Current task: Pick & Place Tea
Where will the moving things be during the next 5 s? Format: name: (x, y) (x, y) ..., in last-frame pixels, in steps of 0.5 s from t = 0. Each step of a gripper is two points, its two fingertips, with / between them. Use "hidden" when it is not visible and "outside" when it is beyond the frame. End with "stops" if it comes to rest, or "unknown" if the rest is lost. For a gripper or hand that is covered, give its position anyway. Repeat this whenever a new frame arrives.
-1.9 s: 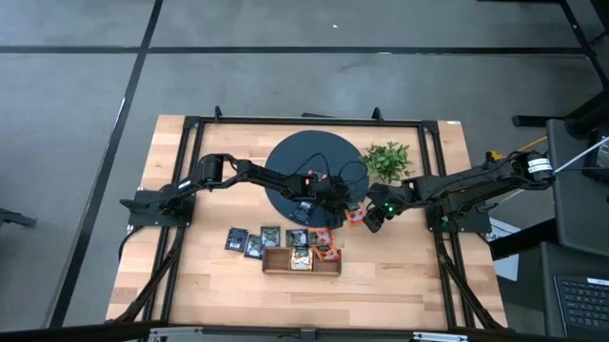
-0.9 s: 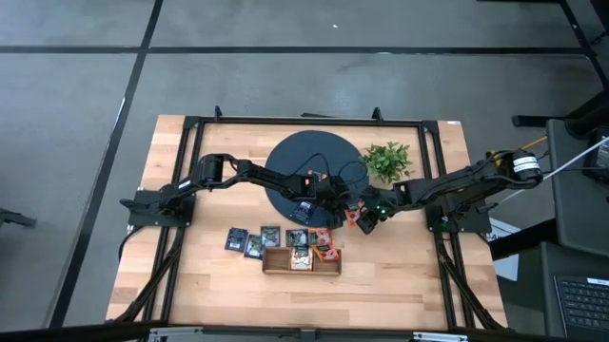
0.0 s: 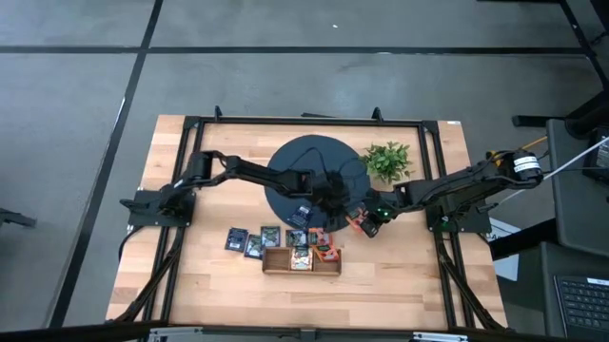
orange tea bag: (358, 219) (358, 215) (352, 216) (348, 218) (348, 216) (348, 215) (348, 213) (344, 209) (342, 207) (339, 216) (332, 236)
robot's left gripper: (348, 216)/(348, 216) (338, 218)/(338, 218) (335, 214)/(335, 215) (335, 208)/(336, 213) (340, 205)/(341, 212) (341, 205)/(342, 211) (341, 204)/(342, 211) (338, 202)/(340, 208) (338, 202)/(340, 207) (339, 213)/(339, 213) (329, 239)/(329, 239)
robot's right gripper: (366, 222)/(366, 222) (369, 219)/(369, 218) (359, 216)/(359, 216) (357, 217)/(357, 217) (357, 216)/(357, 216) (357, 213)/(357, 213) (356, 213)/(356, 213) (352, 209)/(352, 209) (351, 209)/(351, 209) (351, 210)/(351, 209) (354, 233)/(353, 222)

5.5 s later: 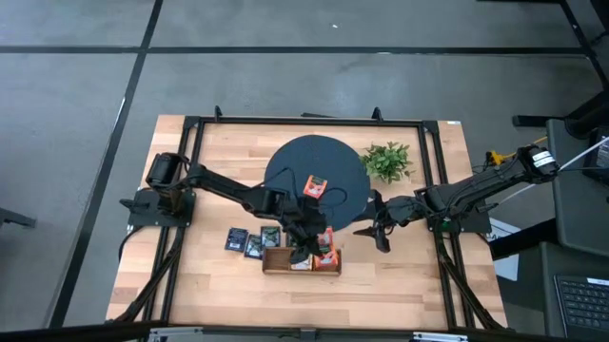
robot's left gripper: (321, 256)/(321, 256) (320, 252)/(320, 252) (322, 245)/(322, 247) (322, 240)/(322, 248) (321, 242)/(321, 249) (321, 244)/(321, 250) (322, 246)/(322, 251) (321, 240)/(321, 244) (308, 235)/(307, 240) stops
robot's right gripper: (354, 233)/(353, 221) (350, 232)/(350, 221) (350, 232)/(349, 221) (350, 232)/(349, 221) (350, 232)/(349, 221) (349, 231)/(349, 220) (349, 231)/(349, 220) (339, 246)/(338, 235) (330, 251)/(330, 241) (330, 248)/(330, 246) (329, 244)/(329, 243)

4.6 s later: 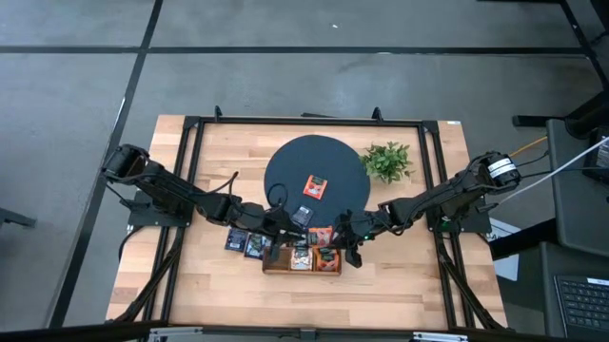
orange tea bag: (323, 237) (325, 239) (328, 246) (328, 253) (327, 258) stops
robot's right gripper: (330, 247)/(330, 247) (328, 242)/(328, 242) (331, 239)/(331, 239) (334, 240)/(334, 239) (334, 238)/(334, 236) (334, 239)/(336, 234) (335, 248)/(334, 241) stops

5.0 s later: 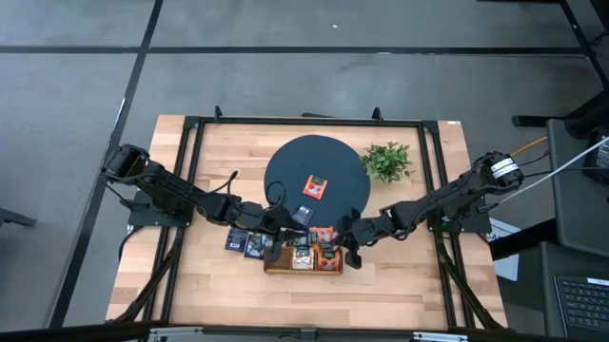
orange tea bag: (325, 240) (328, 249) (329, 256) (327, 258) (327, 258) (327, 259) stops
orange tea bag: (321, 237) (321, 237) (321, 237) (321, 237) (321, 237) (321, 237) (321, 237) (321, 237) (324, 238) (330, 243) (334, 247)

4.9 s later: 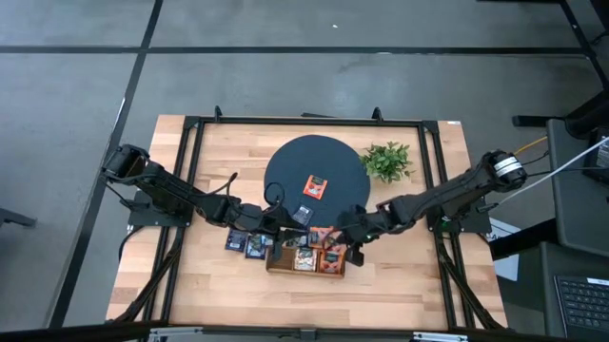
orange tea bag: (334, 245) (333, 254) (332, 255) (332, 256) (332, 257) (332, 258) (332, 258) (332, 260) stops

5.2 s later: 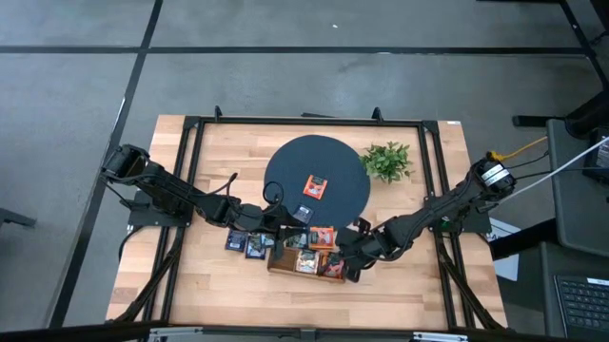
wooden tea box: (307, 263) (307, 263) (307, 263) (307, 263) (307, 260) (306, 256) (305, 253) (307, 253) (331, 251) (339, 251) (339, 251)
orange tea bag: (332, 265) (332, 265) (332, 265) (331, 265) (330, 259) (330, 254) (329, 248) (330, 248) (352, 247) (360, 247) (360, 247)
robot's left gripper: (307, 226)/(307, 231) (307, 232)/(307, 236) (302, 239)/(302, 244) (299, 240)/(299, 244) (299, 237)/(299, 242) (289, 242)/(289, 247) (267, 263)/(267, 263) (269, 261)/(269, 261) (292, 252)/(292, 252) (301, 236)/(301, 236) (306, 201)/(306, 201)
robot's right gripper: (338, 255)/(340, 248) (339, 258)/(338, 246) (349, 291)/(345, 282) (340, 296)/(340, 295) (338, 287)/(338, 287) (339, 272)/(339, 271) (350, 259)/(350, 259) (356, 230)/(356, 229) (351, 218)/(351, 218) (342, 208)/(342, 206) (333, 189)/(337, 183)

